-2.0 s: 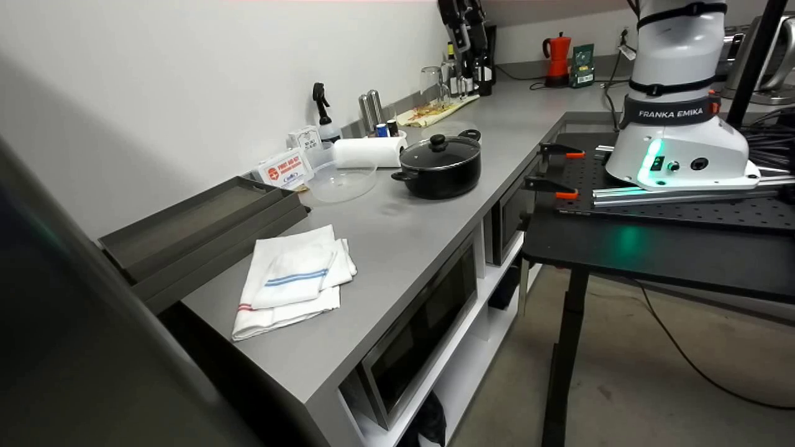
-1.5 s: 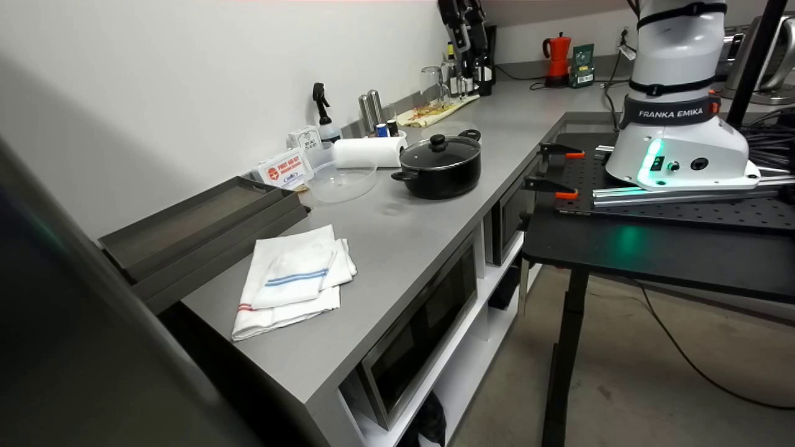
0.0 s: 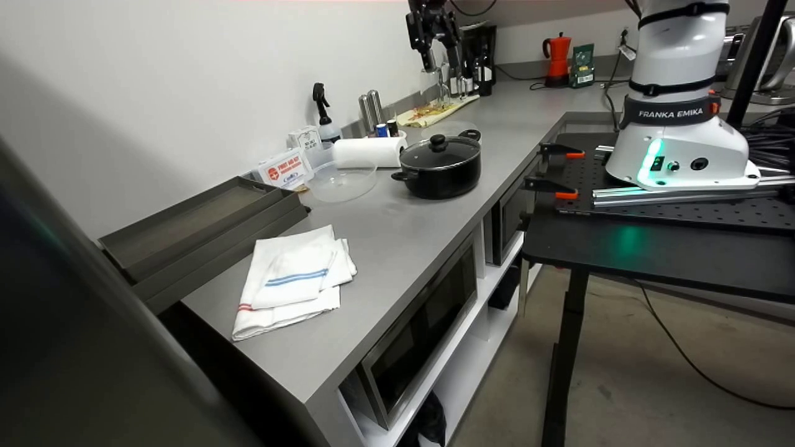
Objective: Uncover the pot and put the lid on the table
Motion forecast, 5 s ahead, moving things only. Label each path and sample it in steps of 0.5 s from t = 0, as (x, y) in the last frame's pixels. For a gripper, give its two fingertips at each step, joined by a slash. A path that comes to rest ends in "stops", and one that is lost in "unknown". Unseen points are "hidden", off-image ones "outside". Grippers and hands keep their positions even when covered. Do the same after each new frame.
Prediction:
gripper: (454, 68)/(432, 73) (438, 76)/(413, 82) (434, 81)/(408, 86) (437, 87)/(410, 93) (438, 93)/(412, 99) (445, 99)/(418, 105) (450, 113)/(423, 120) (451, 122)/(425, 130) (448, 126)/(423, 134) (447, 131)/(422, 139) (447, 133)/(422, 141)

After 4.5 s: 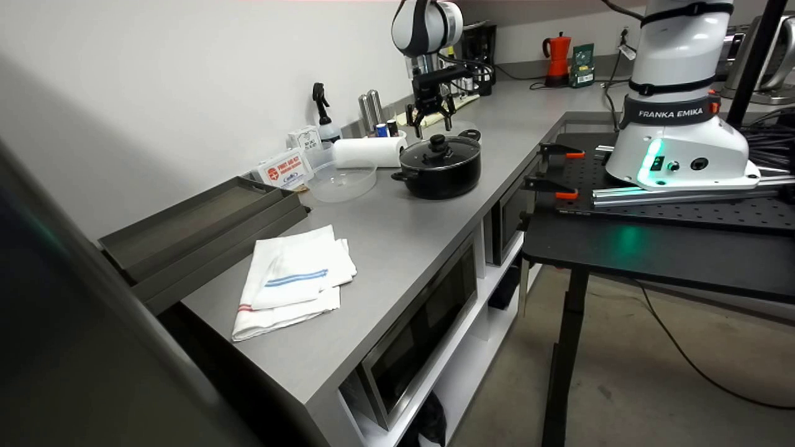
glass pot lid with black knob: (440, 153) (440, 153) (440, 153) (440, 153) (440, 153) (439, 152) (439, 150) (437, 142) (433, 132) (422, 130) (412, 127)
gripper: (447, 131)/(422, 139) (447, 133)/(422, 141) (447, 133)/(422, 142) (448, 136)/(423, 144) (444, 140)/(428, 145) (443, 140)/(429, 144) (442, 139)/(429, 143) (440, 129)/(426, 133) (437, 117)/(423, 121) (427, 109)/(413, 114) (414, 110)/(401, 115)

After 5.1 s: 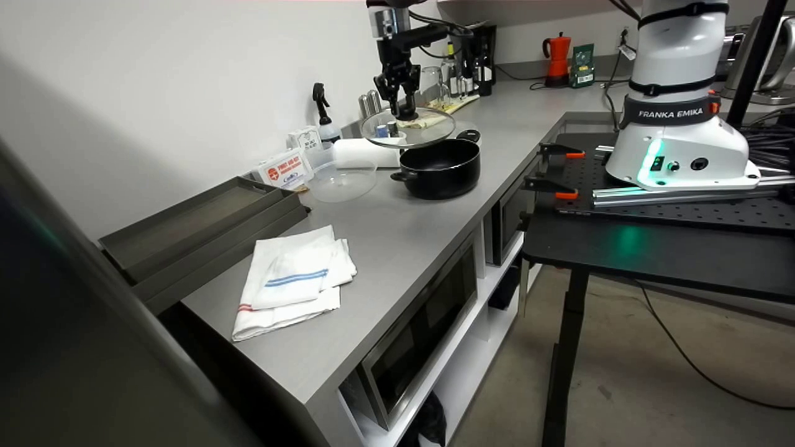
glass pot lid with black knob: (409, 127) (394, 128) (380, 136) (363, 154) (355, 179) (355, 201) (357, 212) (349, 210) stops
gripper: (410, 110)/(397, 116) (394, 110)/(382, 117) (380, 115)/(368, 124) (360, 134)/(349, 144) (351, 160)/(341, 170) (350, 184)/(341, 195) (353, 195)/(345, 207) (346, 194)/(337, 205) (338, 187)/(328, 197) (340, 190)/(330, 199) (346, 195)/(335, 203)

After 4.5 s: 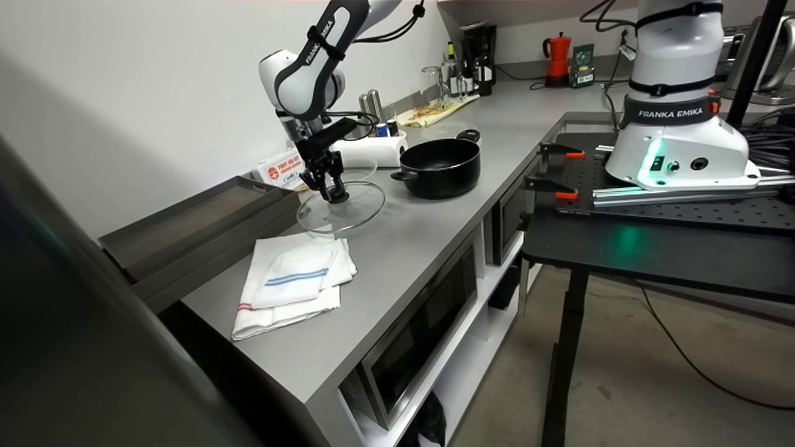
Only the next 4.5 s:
gripper: (341, 190)/(330, 199) (346, 195)/(336, 204) (348, 198)/(337, 207) (347, 195)/(333, 206) (345, 187)/(324, 203) (334, 180)/(312, 194) (322, 133)/(297, 146) (337, 98)/(310, 108) (366, 86)/(339, 93) (373, 84)/(347, 91)

